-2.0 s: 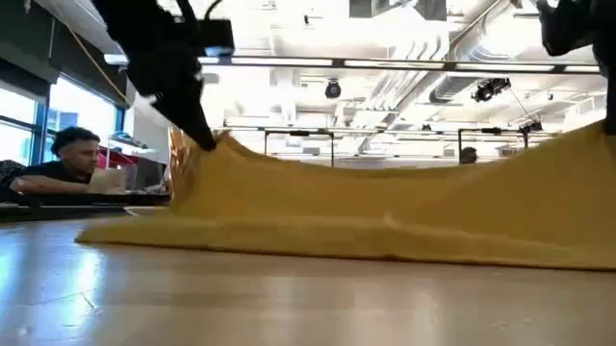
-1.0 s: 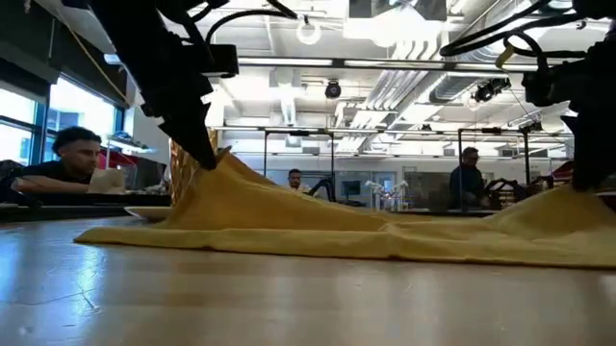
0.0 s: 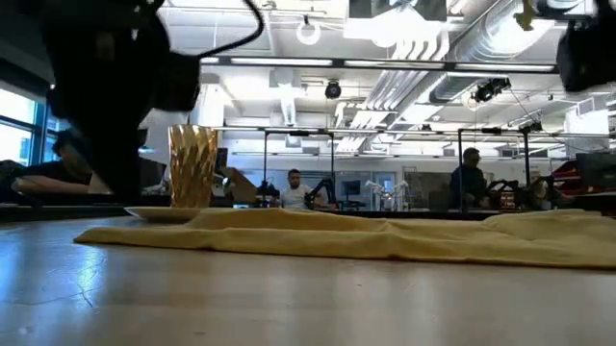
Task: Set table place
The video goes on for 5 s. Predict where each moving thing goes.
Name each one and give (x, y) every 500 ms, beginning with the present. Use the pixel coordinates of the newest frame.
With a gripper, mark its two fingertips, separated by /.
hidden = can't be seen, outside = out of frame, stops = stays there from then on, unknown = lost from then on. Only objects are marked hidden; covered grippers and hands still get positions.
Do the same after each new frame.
yellow cloth napkin: (371, 236) (361, 252) (361, 252) (361, 252) (351, 251) (332, 250) (322, 254) (313, 258) (302, 235) (302, 169) (306, 105)
left gripper: (127, 204)/(137, 200) (0, 240)/(8, 235) (0, 240)/(9, 230) (17, 233)/(27, 229) (41, 209)/(63, 204) (102, 142)/(113, 137) (51, 141)/(56, 136) (0, 139)/(0, 135) (46, 120)/(50, 116) (115, 70)/(124, 65) outside
right gripper: outside outside (531, 94)/(542, 93) (444, 109)/(451, 108) (372, 122)/(380, 126) (275, 135)/(284, 150) (196, 173)/(209, 184) (117, 211)/(135, 217) (176, 162)/(186, 161) (245, 78)/(256, 76) outside

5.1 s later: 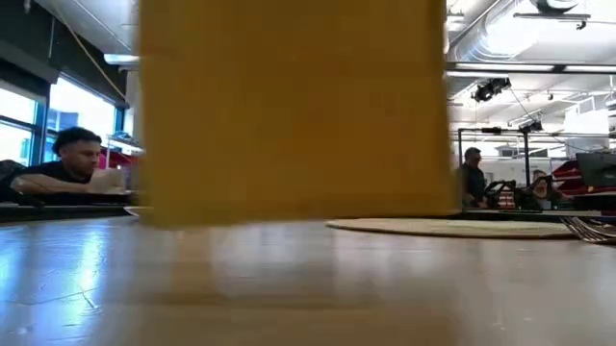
yellow cloth napkin: (296, 96) (298, 125) (354, 86) (340, 115) (325, 120) (352, 174) (364, 205) (364, 209) (369, 211) (364, 212) (359, 217)
left gripper: outside outside outside (173, 50)/(181, 44) (119, 21)/(128, 16) (219, 111)/(226, 107) (281, 161)/(286, 157) (292, 167)/(297, 162) (300, 173)/(305, 169) (294, 175)/(299, 171) (291, 180)/(296, 177)
right gripper: outside outside outside (412, 25)/(422, 25) (371, 4)/(382, 3) (407, 113)/(416, 113) (425, 176)/(431, 177) (421, 177)/(427, 177) (421, 180)/(428, 179) (418, 191)/(425, 190) (421, 199)/(433, 198)

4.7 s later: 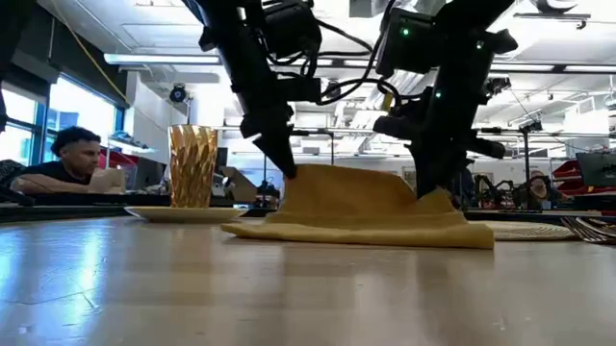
yellow cloth napkin: (361, 213) (357, 219) (354, 225) (352, 228) (351, 228) (351, 229) (336, 223) (323, 216) (318, 213) (332, 195) (336, 188)
left gripper: (290, 179)/(295, 175) (291, 182)/(297, 178) (293, 184)/(299, 181) (288, 193)/(294, 189) (279, 205)/(286, 202) (269, 218)/(278, 215) (273, 197)/(280, 194) (270, 182)/(277, 179) (271, 175)/(277, 172) (272, 143)/(279, 139) (273, 131)/(280, 127)
right gripper: (418, 199)/(424, 198) (423, 200)/(439, 198) (428, 201)/(453, 199) (428, 197)/(453, 197) (425, 191)/(445, 193) (422, 184)/(436, 189) (421, 188)/(429, 192) (405, 208)/(413, 209) (412, 219)/(422, 220) (408, 183)/(417, 184) (403, 168)/(413, 170)

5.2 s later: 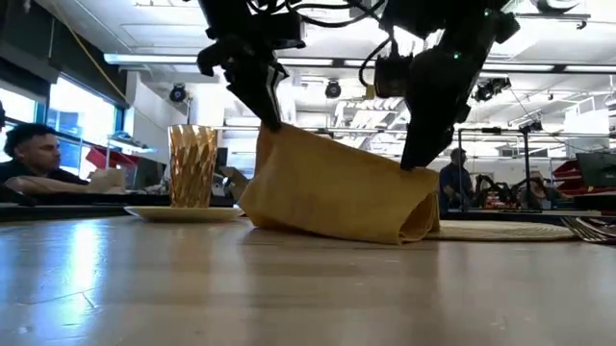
yellow cloth napkin: (335, 188) (330, 207) (332, 186) (276, 154) (240, 149) (205, 188) (159, 212) (159, 212) (165, 211) (174, 208) (184, 205)
left gripper: (273, 132)/(280, 128) (266, 165)/(272, 161) (257, 148)/(264, 144) (191, 108)/(199, 104) (149, 105)/(156, 101) (86, 159)/(93, 154) (31, 148)/(38, 142) (61, 85)/(82, 86) (72, 87)/(100, 90) (92, 109)/(120, 113) (111, 132)/(140, 137)
right gripper: (401, 168)/(411, 170) (407, 224)/(417, 226) (396, 183)/(402, 185) (357, 126)/(366, 130) (319, 120)/(327, 125) (307, 182)/(319, 188) (320, 200)/(332, 206) (279, 196)/(290, 201) (252, 183)/(265, 191) (245, 153)/(258, 159) (238, 122)/(250, 127)

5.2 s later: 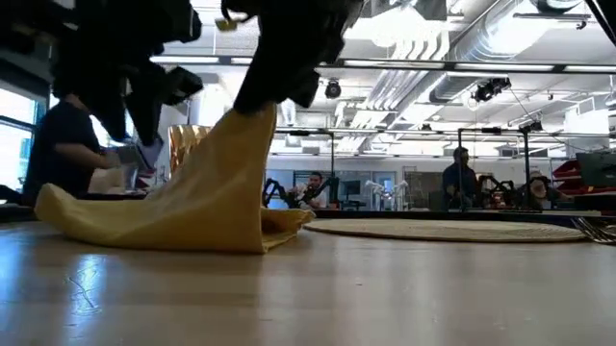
yellow cloth napkin: (188, 204) (209, 201) (230, 200) (251, 203) (294, 214) (342, 243) (351, 250) (351, 250) (372, 251) (380, 253) (372, 246)
left gripper: (119, 141)/(148, 146) (157, 147)/(190, 150) (180, 150)/(214, 154) (141, 144)/(171, 154) (119, 143)/(136, 146) (102, 126)/(114, 126) (99, 139)/(108, 138) (97, 204)/(125, 201) (162, 213)/(194, 209) (188, 211)/(218, 207) (201, 181)/(221, 176)
right gripper: (236, 110)/(247, 114) (260, 104)/(271, 109) (289, 101)/(300, 106) (338, 112)/(349, 117) (464, 136)/(477, 138) (591, 171)/(594, 175) (424, 117)/(443, 142) (318, 106)/(344, 138) (344, 161)/(374, 180) (351, 199)/(389, 207) (346, 183)/(368, 188)

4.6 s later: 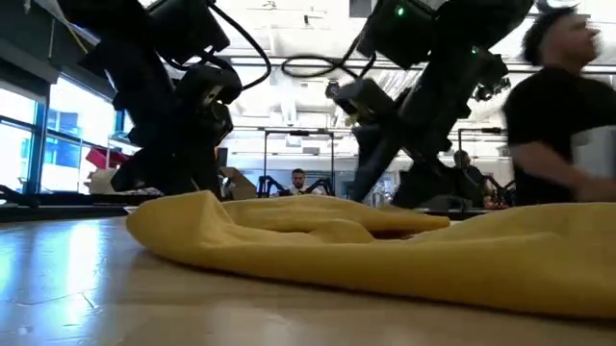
yellow cloth napkin: (381, 254) (370, 244) (351, 235) (330, 216) (302, 216) (286, 232) (287, 261) (289, 271) (289, 271) (289, 267) (293, 254)
left gripper: (191, 211)/(219, 208) (204, 173)/(221, 168) (138, 170)/(150, 165) (63, 153)/(76, 148) (18, 135)/(26, 131) (0, 159)/(2, 154) (0, 179)/(0, 173) outside outside outside outside
right gripper: (350, 205)/(390, 211) (345, 177)/(362, 182) (371, 155)/(382, 156) (397, 118)/(410, 119) (411, 131)/(433, 139) (392, 129)/(416, 138) (363, 84)/(382, 92) (305, 155)/(331, 175) (294, 310)/(345, 343) (294, 300)/(320, 326) (298, 273)/(322, 291)

